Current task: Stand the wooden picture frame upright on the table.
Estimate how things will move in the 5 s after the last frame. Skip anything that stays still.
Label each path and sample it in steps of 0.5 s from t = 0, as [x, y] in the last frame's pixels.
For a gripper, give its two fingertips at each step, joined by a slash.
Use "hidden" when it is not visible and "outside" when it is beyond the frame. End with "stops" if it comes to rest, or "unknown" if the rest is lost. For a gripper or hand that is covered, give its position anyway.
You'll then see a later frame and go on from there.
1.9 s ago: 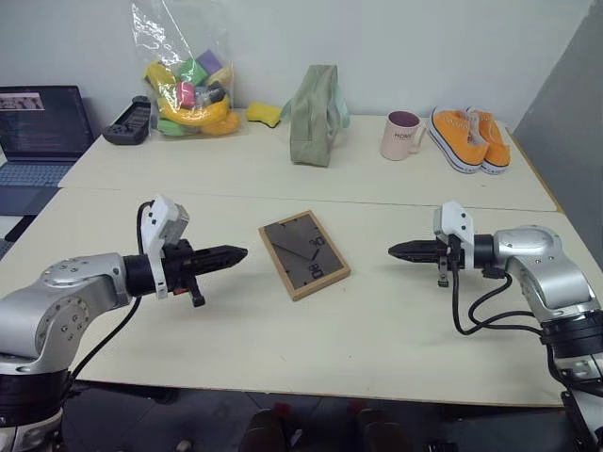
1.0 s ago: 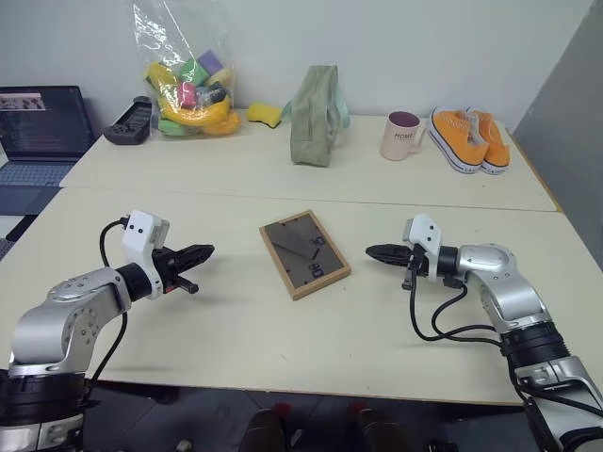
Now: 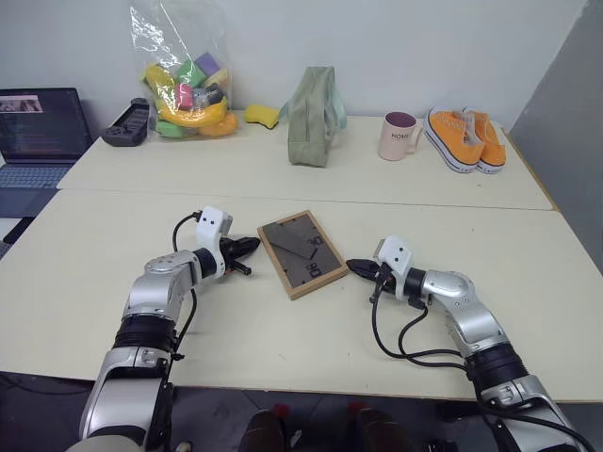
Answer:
left gripper: [260, 242]/[257, 239] [285, 234]/[284, 232] [255, 250]/[253, 252] [268, 271]/[265, 274] [265, 260]/[263, 263] [263, 250]/[261, 252] [280, 249]/[277, 252] [281, 246]/[278, 249] [278, 243]/[275, 246] [275, 244]/[272, 246] [269, 243]/[267, 245]
right gripper: [347, 261]/[346, 264] [336, 266]/[335, 269] [367, 261]/[366, 264] [371, 272]/[370, 275] [365, 273]/[364, 275] [359, 273]/[358, 275] [342, 282]/[341, 285] [326, 280]/[325, 282] [316, 281]/[315, 282] stops

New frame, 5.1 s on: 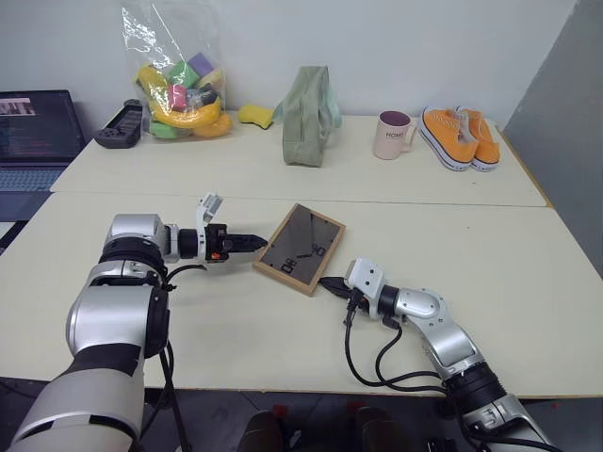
wooden picture frame: [300, 249] [301, 249] [305, 245] [306, 247] [305, 248] [305, 248] [301, 249] [310, 248] [310, 249] [310, 252] [315, 256]
left gripper: [268, 242]/[266, 245] [268, 241]/[266, 244] [285, 221]/[282, 224] [274, 224]/[272, 226] [273, 226]/[271, 228] [262, 222]/[260, 224] [237, 226]/[236, 228] [250, 233]/[248, 232] [268, 241]/[266, 239] [274, 255]/[272, 253] [282, 269]/[281, 267]
right gripper: [319, 279]/[318, 282] [319, 279]/[318, 282] [328, 275]/[327, 277] [324, 274]/[323, 277] [325, 275]/[324, 277] [349, 280]/[348, 282] [371, 274]/[370, 276] [353, 274]/[352, 276] [347, 261]/[346, 263] [345, 245]/[344, 247] [346, 239]/[344, 241]

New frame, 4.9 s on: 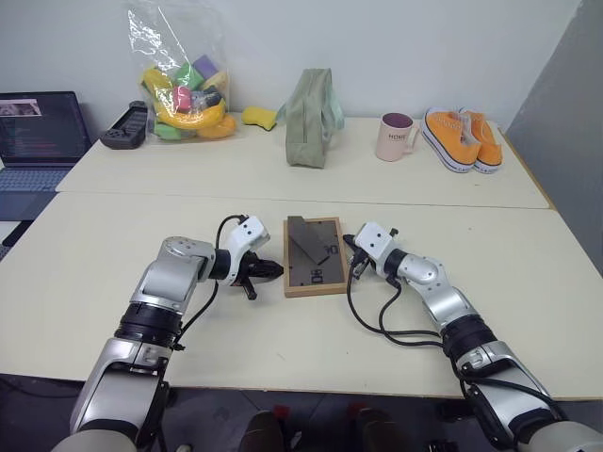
wooden picture frame: [315, 256] [314, 257] [314, 257] [314, 257] [314, 257] [315, 257] [307, 254] [302, 251] [304, 247] [300, 217] [300, 176]
left gripper: [284, 271]/[283, 268] [277, 262]/[274, 262] [276, 272]/[273, 275] [281, 266]/[273, 276] [289, 266]/[273, 281] [302, 255]/[285, 273] [301, 253]/[284, 270] [298, 254]/[288, 265] [295, 252]/[287, 260] [290, 226]/[283, 232] [288, 195]/[280, 192]
right gripper: [344, 235]/[342, 237] [354, 251]/[353, 254] [362, 268]/[361, 270] [362, 272]/[361, 274] [361, 273]/[360, 275] [348, 274]/[347, 277] [339, 275]/[338, 278] [330, 275]/[329, 278] [331, 276]/[330, 279] [347, 271]/[346, 273] [362, 244]/[360, 248]

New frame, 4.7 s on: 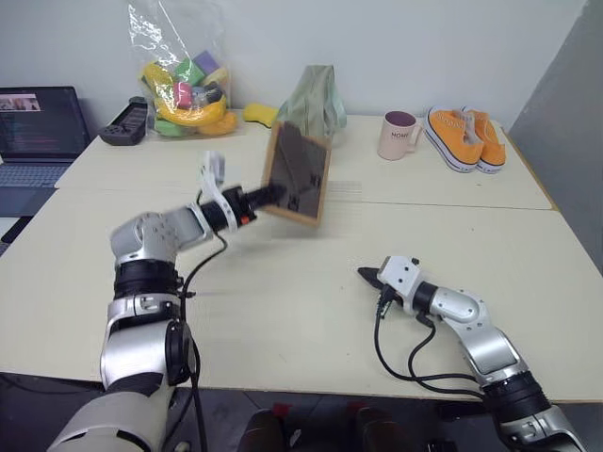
wooden picture frame: [296, 173] [303, 178] [311, 183] [318, 184] [309, 182] [312, 180] [325, 180] [323, 170] [345, 156] [319, 164] [322, 212]
left gripper: [286, 189]/[279, 193] [289, 198]/[280, 192] [292, 206]/[282, 192] [299, 208]/[287, 193] [292, 203]/[281, 190] [295, 201]/[283, 188] [306, 202]/[294, 188] [306, 194]/[294, 180] [323, 183]/[310, 169] [301, 184]/[292, 182] [308, 222]/[298, 229]
right gripper: [359, 268]/[358, 271] [364, 228]/[361, 232] [366, 193]/[360, 201] [356, 185]/[341, 201] [352, 184]/[337, 201] [353, 182]/[338, 199] [353, 179]/[336, 196] [353, 182]/[337, 199] [362, 196]/[348, 214] [402, 225]/[395, 247] [384, 219]/[380, 240]

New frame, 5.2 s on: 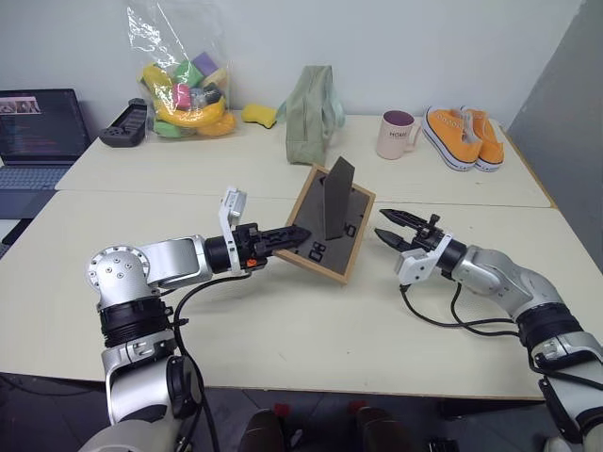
wooden picture frame: [325, 223] [326, 219] [328, 215] [338, 225] [337, 231] [336, 231] [337, 229] [338, 227] [333, 228] [323, 232] [301, 165]
left gripper: [311, 233]/[301, 240] [313, 228]/[303, 237] [316, 224]/[305, 234] [322, 234]/[312, 243] [321, 240]/[311, 248] [320, 240]/[310, 249] [320, 238]/[310, 247] [320, 235]/[309, 246] [308, 228]/[294, 232] [287, 217]/[269, 210] [249, 238]/[220, 228]
right gripper: [379, 210]/[374, 230] [376, 198]/[372, 219] [374, 186]/[369, 208] [362, 203]/[362, 225] [368, 199]/[368, 220] [370, 195]/[369, 215] [370, 196]/[370, 212] [371, 195]/[370, 209] [366, 199]/[366, 213] [360, 205]/[360, 219] [330, 189]/[321, 202]

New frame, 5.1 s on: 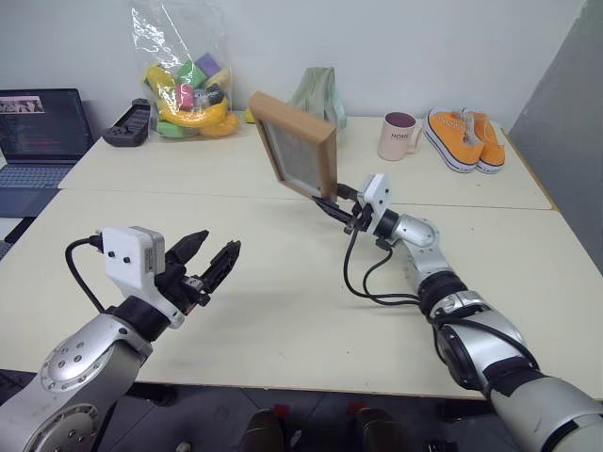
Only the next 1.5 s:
wooden picture frame: [296, 149] [296, 201] [293, 229] [295, 228]
left gripper: [239, 242]/[208, 232] [240, 236]/[208, 222] [226, 261]/[195, 248] [212, 279]/[182, 266]
right gripper: [323, 185]/[312, 197] [313, 237]/[302, 247] [312, 258]/[303, 270] [315, 255]/[304, 266]

